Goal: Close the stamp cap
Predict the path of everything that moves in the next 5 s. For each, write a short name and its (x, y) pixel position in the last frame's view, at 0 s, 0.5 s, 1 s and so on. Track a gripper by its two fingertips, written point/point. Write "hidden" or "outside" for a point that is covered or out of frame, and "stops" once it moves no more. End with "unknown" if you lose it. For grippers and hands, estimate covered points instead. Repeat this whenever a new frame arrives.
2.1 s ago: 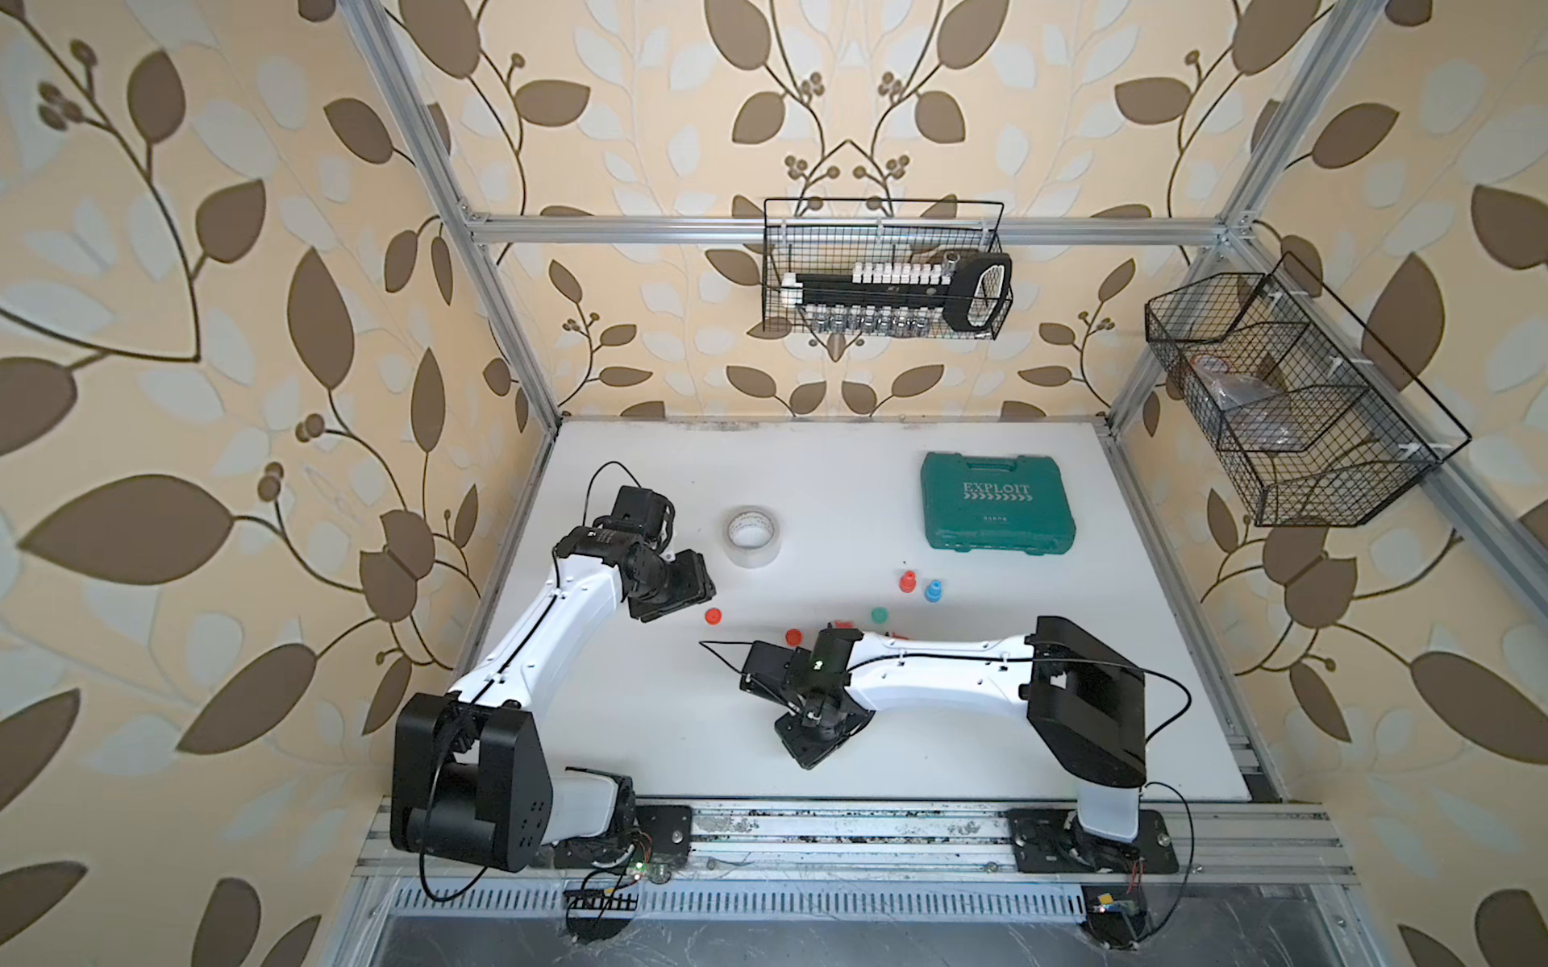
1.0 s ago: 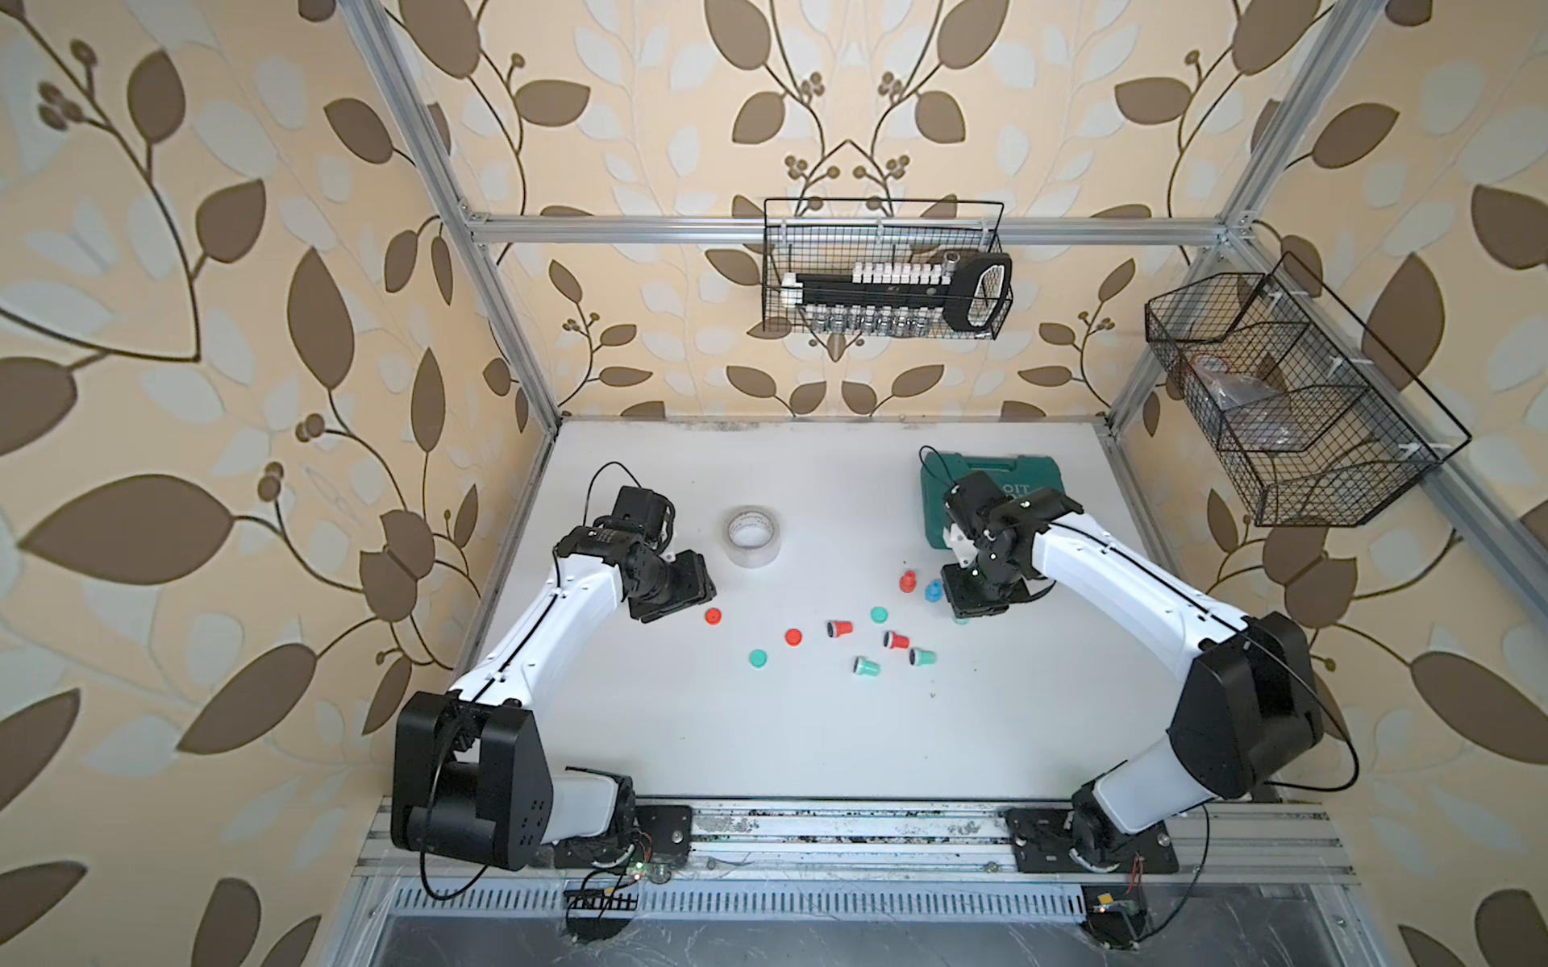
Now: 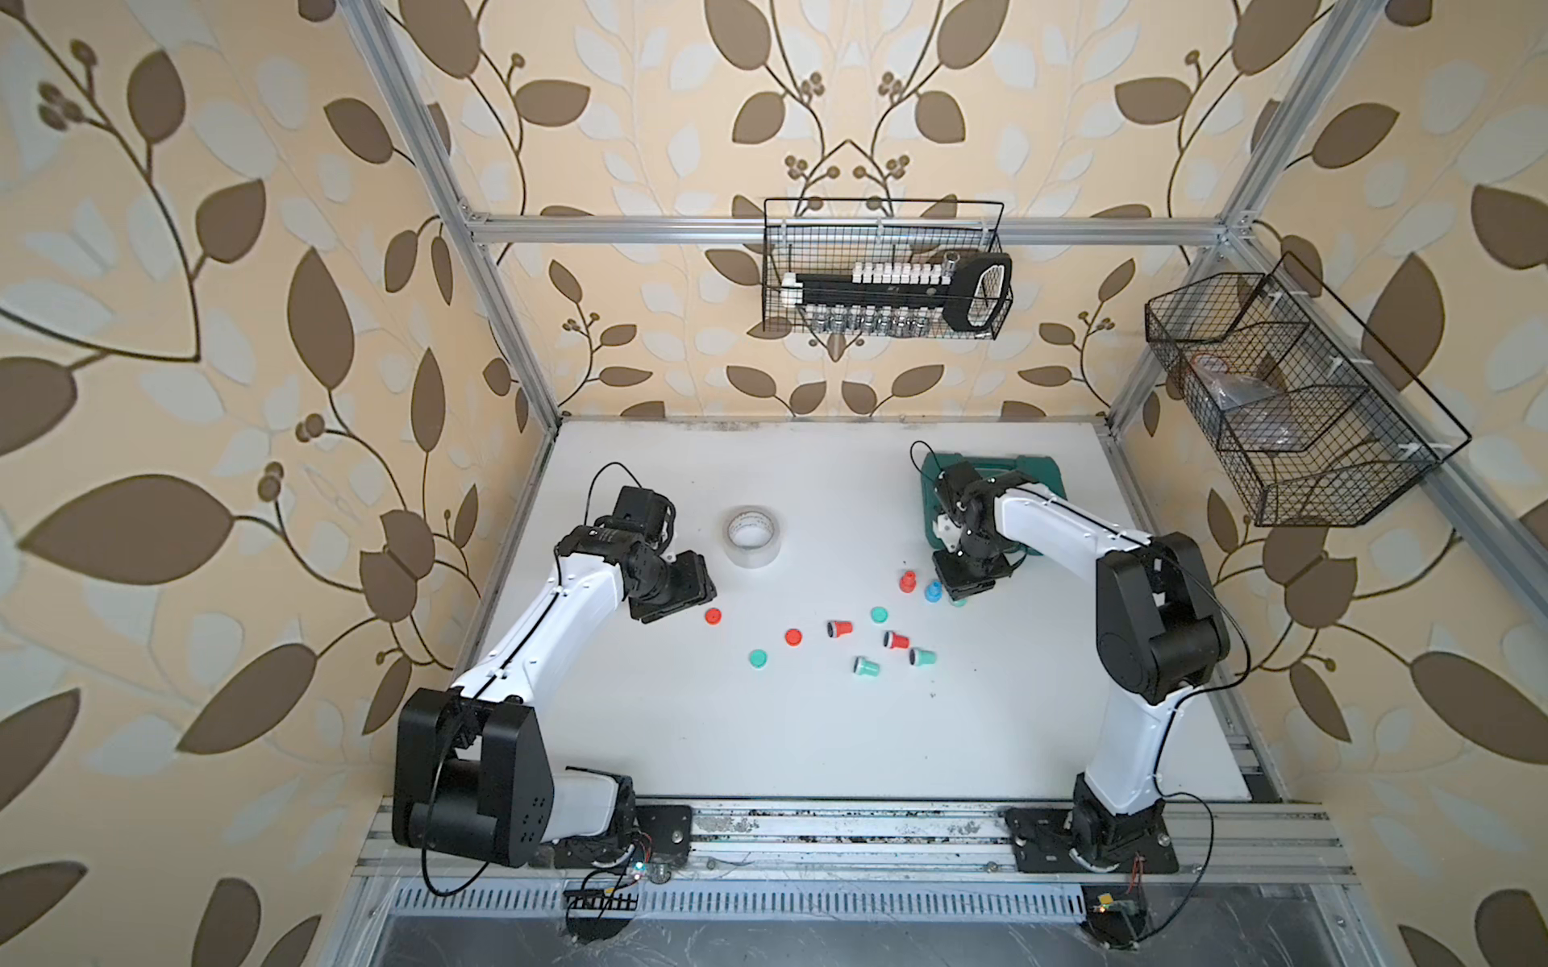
small green stamp: (866, 665) (866, 665) (866, 665) (866, 665) (866, 665) hidden hidden hidden hidden hidden (871, 629)
robot's left gripper: (679, 605)/(713, 593) (679, 605)/(713, 593) (678, 605)/(713, 593) (678, 606)/(713, 593) (678, 607)/(713, 594) (678, 607)/(713, 594) (678, 607)/(713, 595) (678, 607)/(713, 595) (678, 607)/(713, 595) (709, 610)/(739, 596) (795, 602)/(826, 592)
robot's right gripper: (959, 595)/(963, 594) (957, 596)/(964, 594) (955, 590)/(965, 588) (953, 571)/(964, 569) (903, 653)/(912, 646) (867, 675)/(877, 663) (863, 679)/(872, 668) (862, 679)/(870, 670) (862, 679)/(867, 674) (863, 650)/(866, 646) (870, 641)/(873, 636)

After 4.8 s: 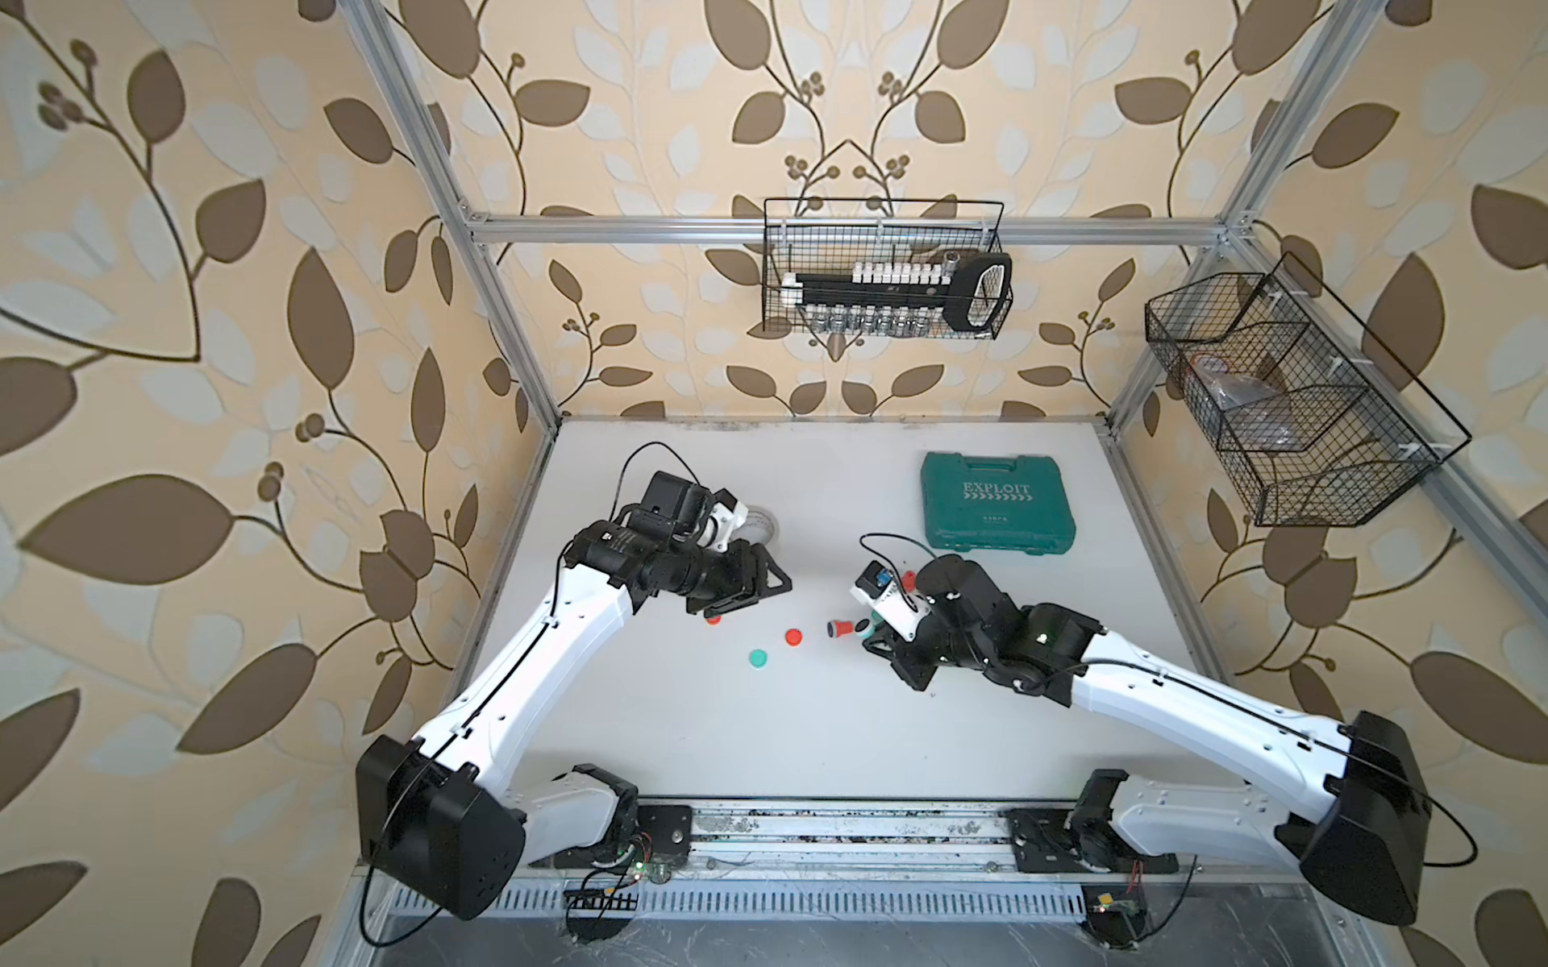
small green stamp: (868, 629) (873, 629) hidden hidden hidden (888, 633) (921, 594) (941, 569) stops
robot's left gripper: (761, 597)/(792, 585) (819, 623)/(854, 615) (851, 644)/(885, 637) (862, 642)/(886, 636) (870, 640)/(885, 635) (881, 625)/(895, 621) (923, 569)/(931, 562) stops
robot's right gripper: (869, 642)/(872, 637) (870, 643)/(872, 637) (872, 645)/(873, 639) (871, 647)/(873, 640) (872, 648)/(874, 641) (888, 644)/(895, 619) (947, 607)/(956, 574) (942, 581)/(947, 550) (931, 568)/(933, 554) stops

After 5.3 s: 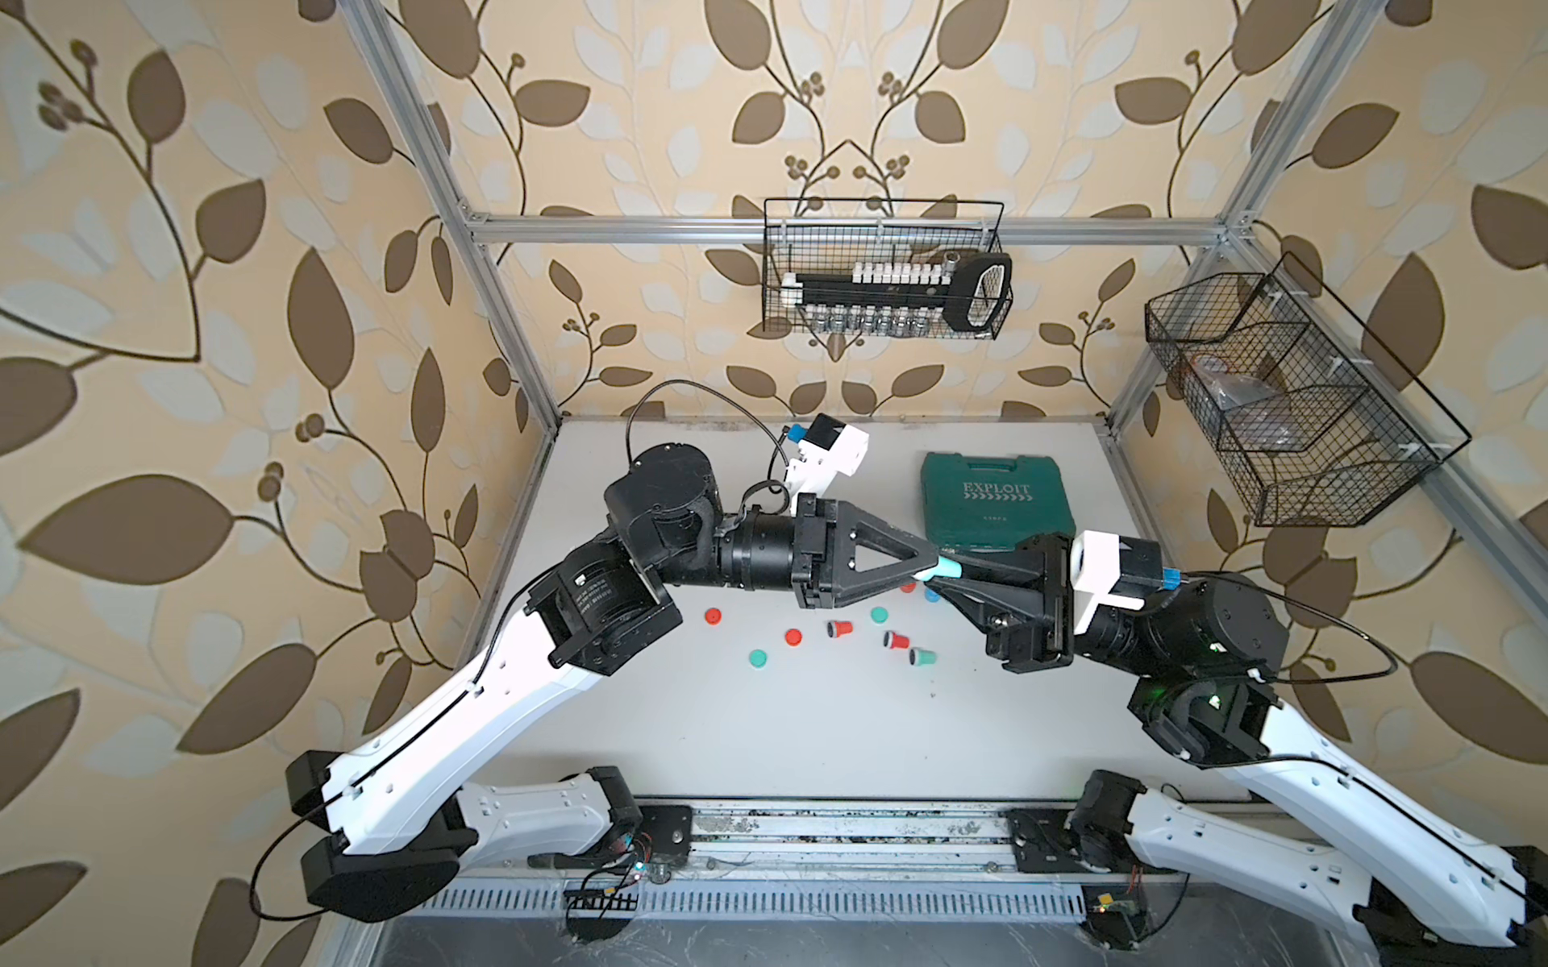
small green stamp: (938, 568) (926, 556) (897, 543) (876, 563) (877, 587) (878, 607) stops
robot's left gripper: (931, 565)/(936, 557) (855, 565)/(881, 553) (745, 561)/(783, 550) (706, 583)/(745, 577) (703, 590)/(741, 588) (693, 585)/(733, 585) stops
robot's right gripper: (931, 570)/(933, 559) (924, 560)/(926, 551) (888, 553)/(892, 548) (874, 573)/(878, 570) (886, 602)/(890, 600) stops

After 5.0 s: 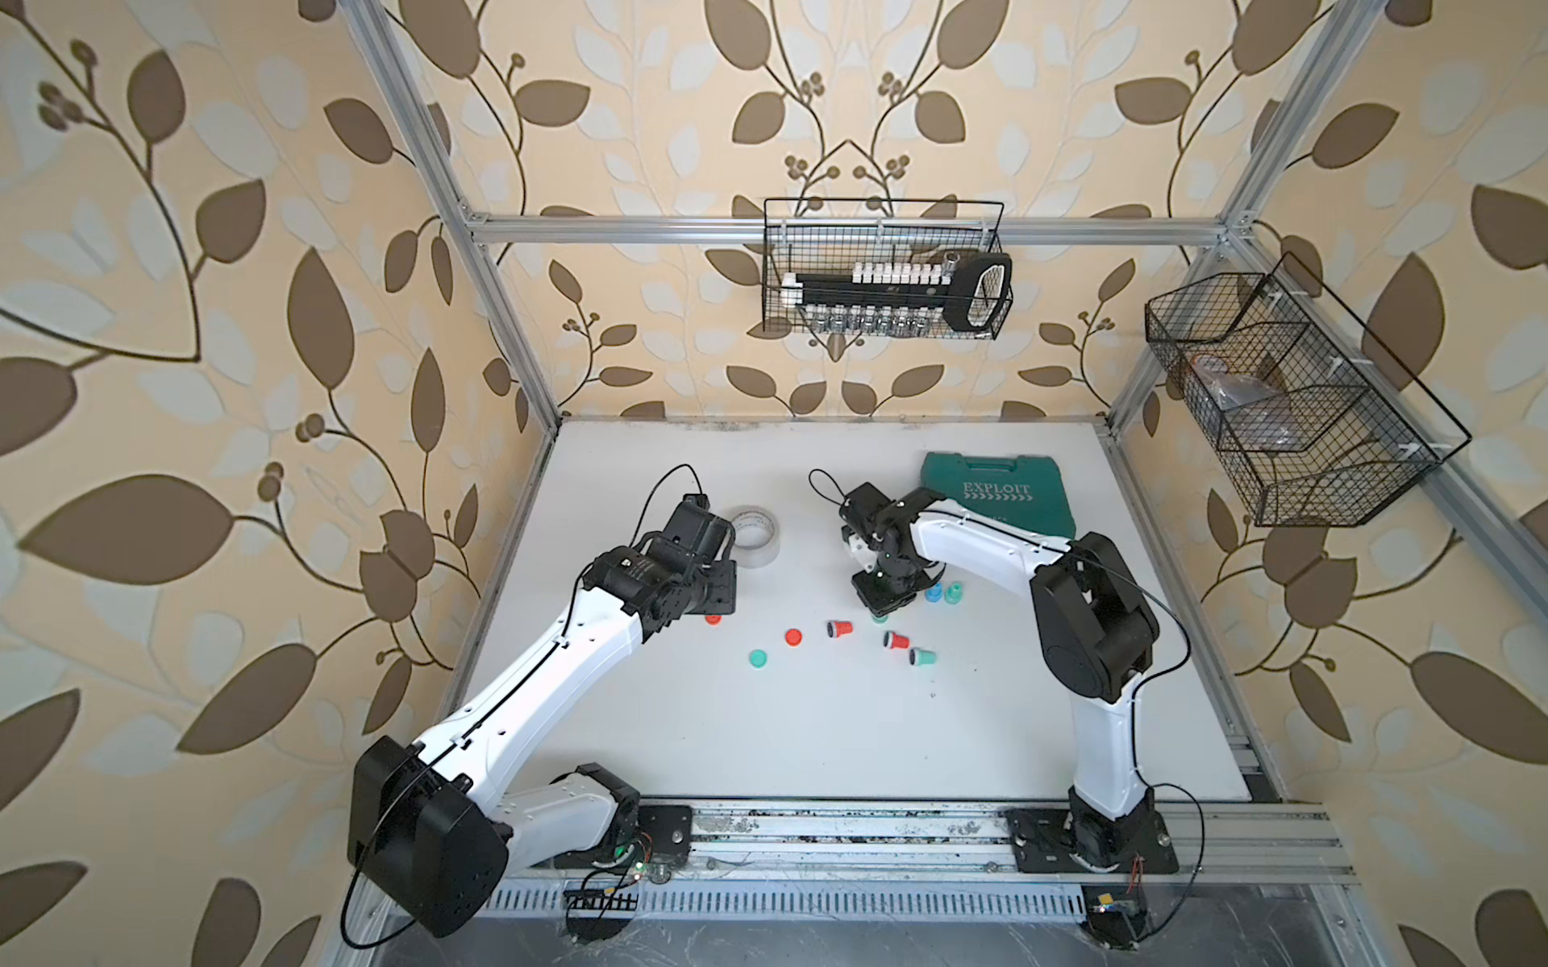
small green stamp: (878, 607) (878, 607) hidden hidden hidden hidden hidden hidden hidden hidden (945, 621)
round green cap: (878, 614) (878, 614) hidden hidden hidden hidden hidden hidden hidden hidden (945, 625)
robot's right gripper: (880, 610)/(884, 608) (880, 610)/(884, 608) (882, 614)/(886, 612) (882, 615)/(886, 613) (871, 620)/(875, 617) (868, 622)/(872, 619) (868, 623)/(872, 620) (867, 623)/(871, 621) (867, 618)/(871, 616) (907, 599)/(911, 598) (953, 628)/(958, 627)

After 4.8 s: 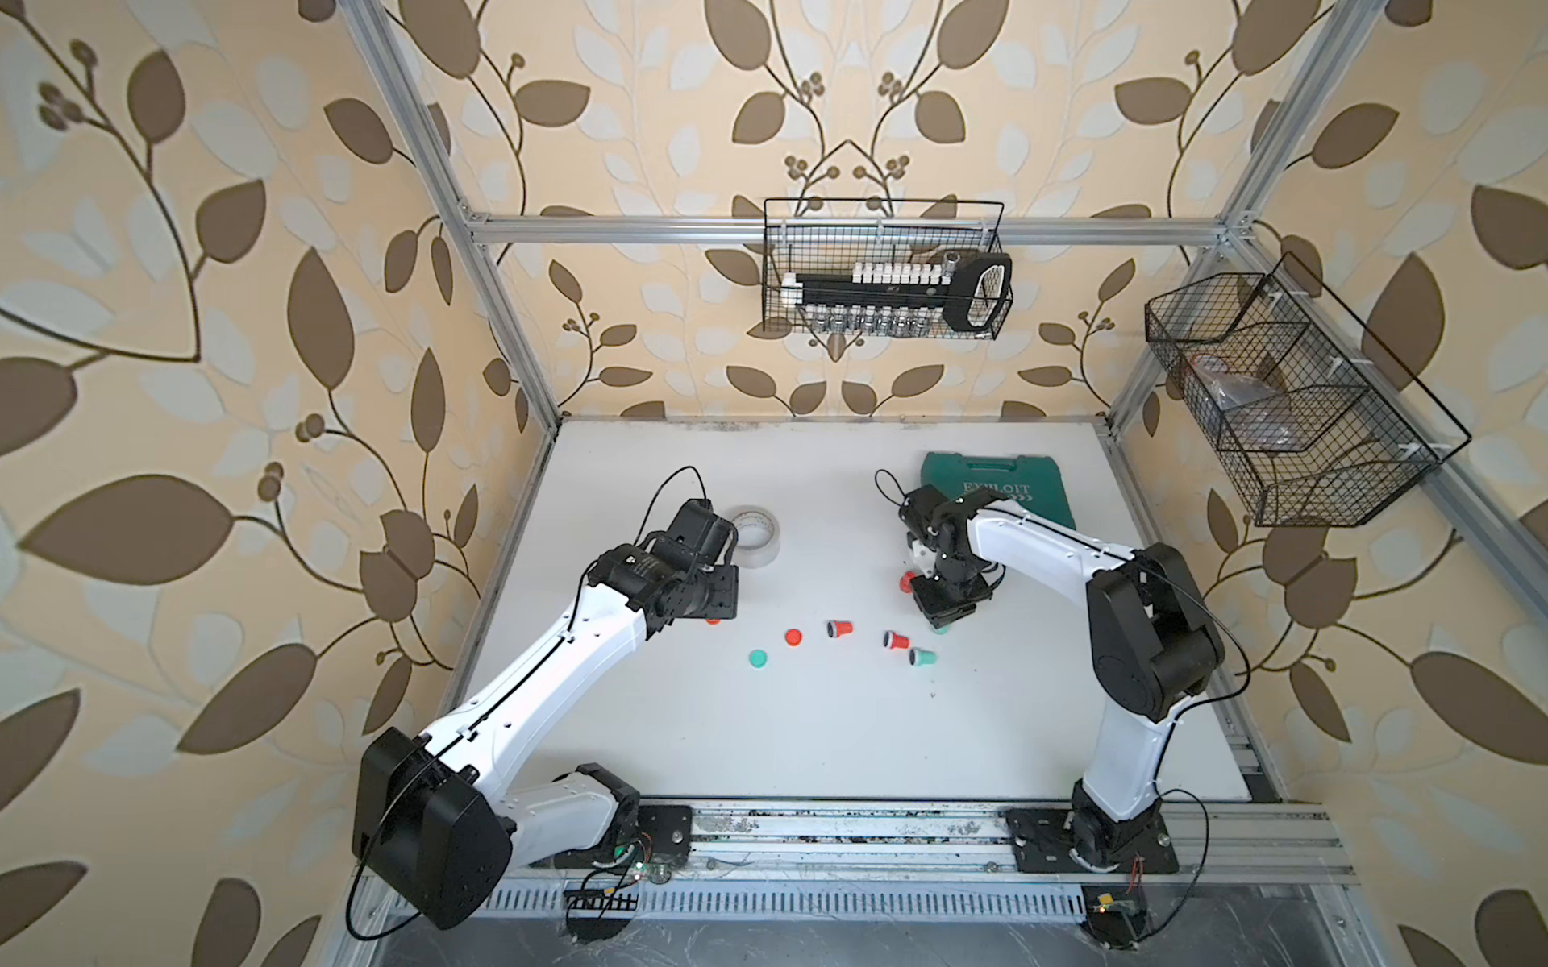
robot's right gripper: (941, 623)/(946, 622) (954, 620)/(959, 619) (953, 618)/(964, 615) (922, 628)/(940, 619) (903, 658)/(926, 645) (905, 668)/(928, 656) (910, 674)/(929, 665) (910, 680)/(923, 673) (909, 687)/(925, 679) stops

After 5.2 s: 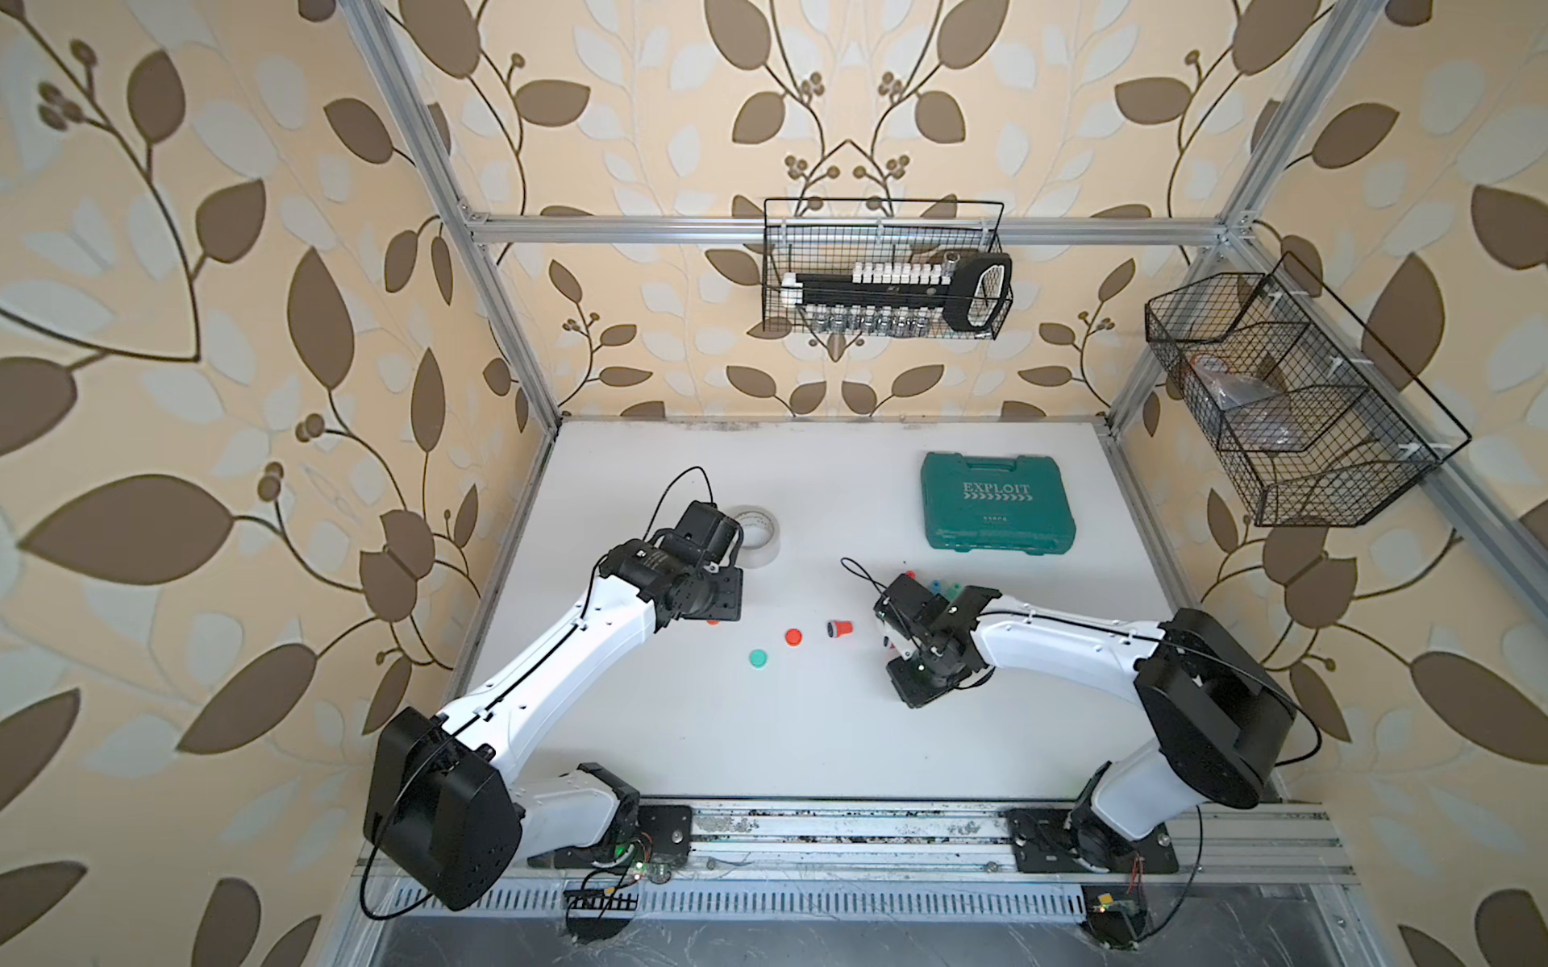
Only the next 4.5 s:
robot's left gripper: (693, 596)/(733, 598) (694, 597)/(734, 599) (694, 597)/(734, 599) (710, 604)/(749, 603) (802, 612)/(836, 604) (844, 639)/(877, 632) (862, 644)/(890, 637) (872, 644)/(893, 638) (883, 641)/(898, 637) (885, 632)/(900, 627)
robot's right gripper: (906, 695)/(919, 688) (906, 694)/(917, 689) (906, 693)/(912, 690) (898, 669)/(903, 666) (879, 659)/(882, 654) (877, 656)/(879, 649) (876, 657)/(877, 650) (877, 654)/(878, 647) (884, 648)/(886, 641) (892, 644)/(901, 617)

